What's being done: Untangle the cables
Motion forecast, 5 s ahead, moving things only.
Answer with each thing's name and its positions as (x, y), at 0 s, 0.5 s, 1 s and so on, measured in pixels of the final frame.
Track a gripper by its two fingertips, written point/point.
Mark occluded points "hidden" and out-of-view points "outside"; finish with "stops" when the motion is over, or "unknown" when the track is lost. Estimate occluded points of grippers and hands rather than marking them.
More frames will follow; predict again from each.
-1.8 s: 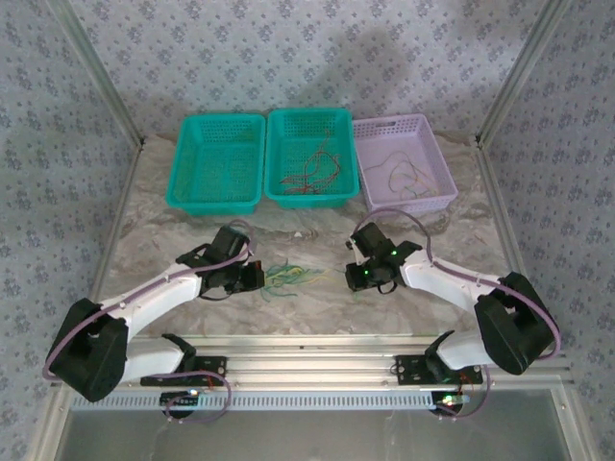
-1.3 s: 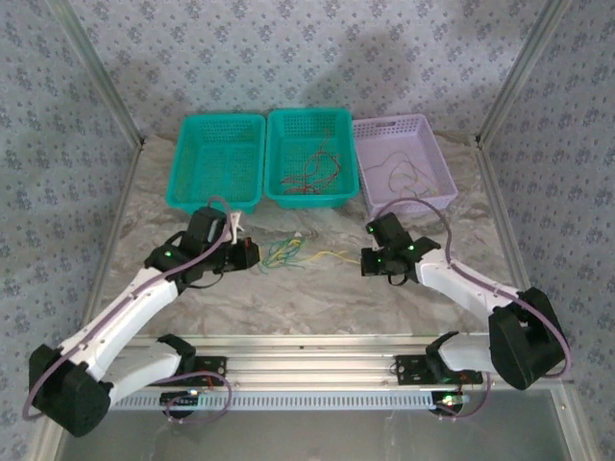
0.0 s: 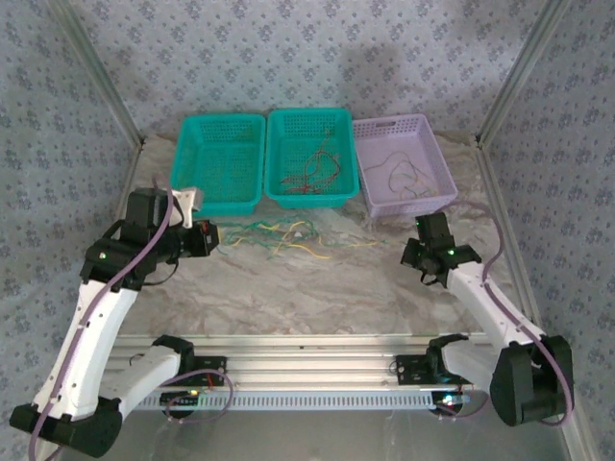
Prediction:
yellow-green cable: (317, 236) (330, 231) (342, 226) (352, 209) (356, 188) (360, 167) (356, 145) (359, 125) (390, 116) (405, 123) (398, 154)
yellow-green cable: (274, 242) (262, 247) (264, 256) (268, 256) (274, 248) (279, 238) (292, 240) (303, 244) stops
green cable: (261, 234) (252, 238) (259, 246) (273, 242) (280, 235) (286, 228) (303, 223) (319, 219) stops
green cable: (266, 232) (255, 236) (259, 248) (262, 251) (262, 252) (261, 254) (283, 253) (307, 252) stops
robot's left gripper: (216, 233)/(216, 233) (206, 239)/(206, 239) (214, 253)/(214, 253) (221, 259)/(221, 259) (224, 260)/(224, 260) (227, 258)/(228, 258) (243, 242)/(266, 240) (252, 224)/(275, 221) (257, 228)/(280, 226) (264, 234)/(287, 233) (270, 239)/(293, 239)
robot's right gripper: (417, 255)/(417, 255) (432, 257)/(432, 257) (442, 249)/(442, 249) (458, 213)/(458, 213) (484, 180)/(484, 180) (474, 142)/(474, 142) (447, 147)/(447, 147) (452, 152)/(452, 152) (489, 140)/(489, 140) (489, 140)/(489, 140) (461, 150)/(461, 150)

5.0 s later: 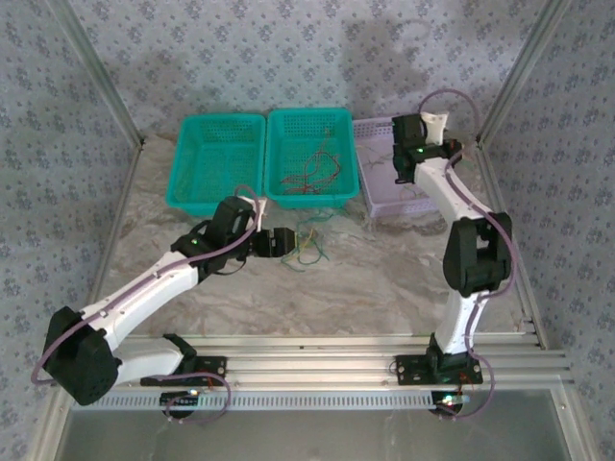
yellow-green cable: (398, 154) (397, 158) (397, 163) stops
robot's left gripper: (270, 239)/(293, 239) (273, 242)/(296, 242) (274, 244)/(298, 245) (274, 246)/(297, 247) (273, 248)/(297, 248) (274, 249)/(297, 249) (270, 258)/(294, 258) stops
robot's right gripper: (462, 150)/(462, 150) (441, 155)/(441, 155) (430, 170)/(430, 170) (424, 177)/(425, 177) (414, 178)/(430, 175) (392, 158)/(419, 157) (327, 220)/(351, 218) (313, 253)/(329, 251) (315, 246)/(325, 244) (322, 239)/(322, 239) (324, 226)/(324, 226)

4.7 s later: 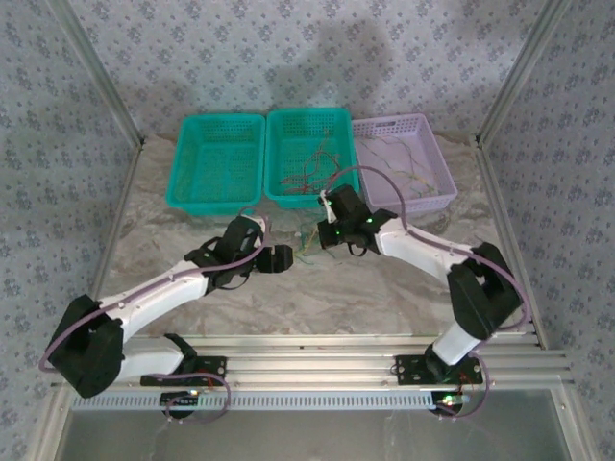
green cable: (319, 219) (316, 220) (316, 220) (316, 220) (315, 221) (313, 221) stops
robot's left gripper: (265, 255)/(289, 255) (268, 257)/(292, 256) (276, 246)/(297, 250) (287, 252)/(299, 254) (295, 254)/(304, 257) (296, 255)/(301, 257) (284, 250)/(300, 253) (283, 256)/(300, 260) (284, 253)/(297, 257) (292, 256)/(298, 259) (298, 262)/(298, 262)
robot's right gripper: (324, 231)/(324, 231) (326, 222)/(326, 222) (329, 224)/(329, 224) (329, 224)/(329, 224) (323, 228)/(324, 228) (322, 229)/(322, 229) (321, 229)/(321, 229) (318, 232)/(318, 232) (312, 238)/(312, 238) (311, 236)/(312, 235) (321, 228)/(322, 228)

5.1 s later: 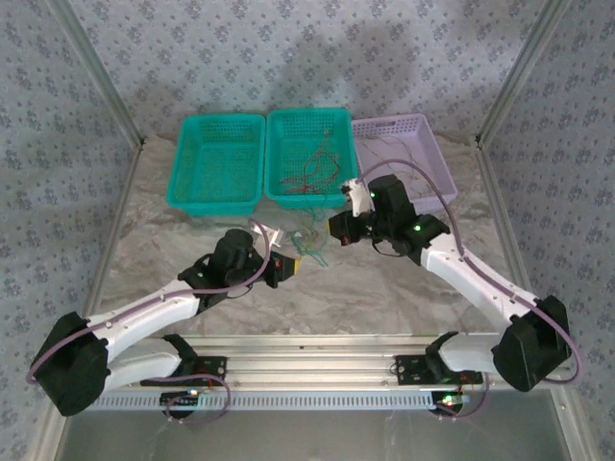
yellow-green cable: (307, 243) (328, 236) (332, 255) (333, 265) (333, 265) (333, 265) (339, 264) (345, 263) (340, 262) (328, 261) (323, 257)
green cable: (311, 224) (327, 220) (332, 230) (334, 236) (334, 236) (334, 236) (337, 235) (339, 234) (320, 218) (286, 191) (243, 174)
green cable: (310, 245) (329, 237) (333, 259) (335, 270) (335, 270) (335, 270) (342, 269) (349, 267) (347, 263) (340, 256) (336, 251)
robot's left gripper: (298, 263)/(298, 263) (291, 261)/(306, 268) (294, 249)/(314, 255) (315, 229)/(338, 230) (325, 217)/(347, 217) (328, 216)/(342, 216) (335, 208)/(342, 208) (336, 210)/(337, 210) (336, 198)/(337, 198) (286, 149)/(286, 149) (228, 138)/(229, 138)
robot's right gripper: (328, 225)/(328, 225) (350, 221)/(350, 221) (352, 243)/(352, 243) (354, 259)/(354, 259) (352, 261)/(352, 261) (353, 258)/(353, 258) (352, 262)/(352, 262) (360, 261)/(360, 261) (370, 257)/(370, 257) (376, 258)/(377, 258) (381, 261)/(381, 261)

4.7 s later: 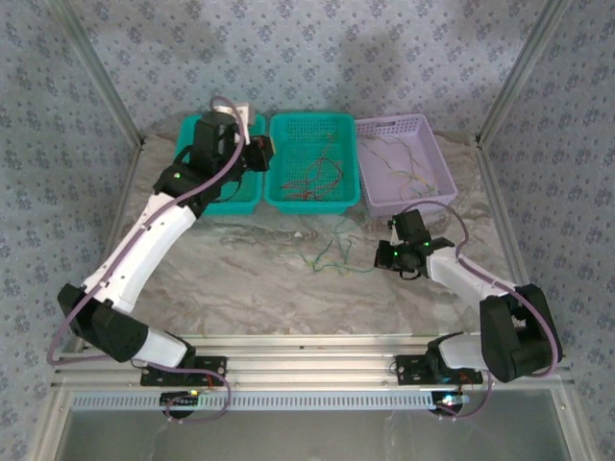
yellow-green cable: (324, 261) (322, 254) (309, 237) (284, 251) (283, 250) (285, 246) (288, 242) (288, 240) (287, 235) (274, 238) (258, 243)
green cable: (272, 181) (224, 170) (231, 180) (238, 180) stops
green cable: (337, 254) (335, 249) (334, 231) (313, 244) (313, 243) (315, 236) (314, 233) (313, 233) (309, 232) (304, 235) (304, 239)
robot's left gripper: (268, 143)/(268, 143) (208, 137)/(208, 137) (212, 174)/(213, 174) (215, 177)/(225, 172) (206, 159)/(234, 144) (229, 224)/(255, 208) (257, 255)/(280, 239) (264, 259)/(280, 247) (273, 248)/(281, 242) (274, 244)/(275, 243) (254, 246)/(255, 245)
robot's right gripper: (379, 258)/(379, 258) (383, 253)/(383, 253) (372, 230)/(372, 230) (355, 233)/(355, 233) (354, 231)/(355, 231) (356, 224)/(356, 224) (353, 221)/(353, 221) (351, 221)/(351, 221) (348, 221)/(348, 221) (347, 222)/(347, 222) (395, 214)/(395, 214)

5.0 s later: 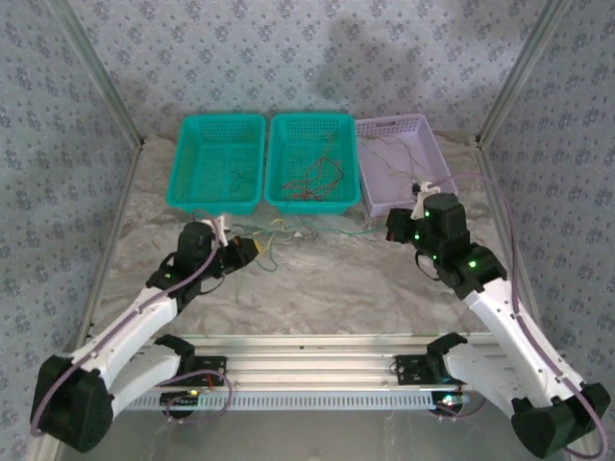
yellow-green cable: (259, 244) (233, 232) (222, 225) (225, 225) (230, 228) (232, 228) (233, 228) (233, 228) (231, 225) (228, 217) (231, 211)
green cable: (300, 239) (359, 230) (374, 218) (343, 200) (275, 167) (239, 169) (223, 178) stops
robot's left gripper: (258, 246)/(258, 246) (227, 231)/(228, 230) (211, 230)/(212, 230) (215, 232)/(216, 232) (218, 236)/(219, 236) (220, 237)/(221, 237) (220, 237)/(221, 237) (220, 237)/(221, 237) (219, 235)/(220, 235) (219, 224)/(220, 224) (221, 218)/(221, 217)
robot's right gripper: (390, 213)/(391, 213) (423, 221)/(423, 221) (430, 222)/(430, 222) (350, 174)/(350, 174) (284, 136)/(284, 136) (266, 160)/(266, 160) (250, 182)/(250, 182) (244, 187)/(255, 183) (242, 162)/(264, 155) (270, 203)/(287, 196) (257, 228)/(270, 225)

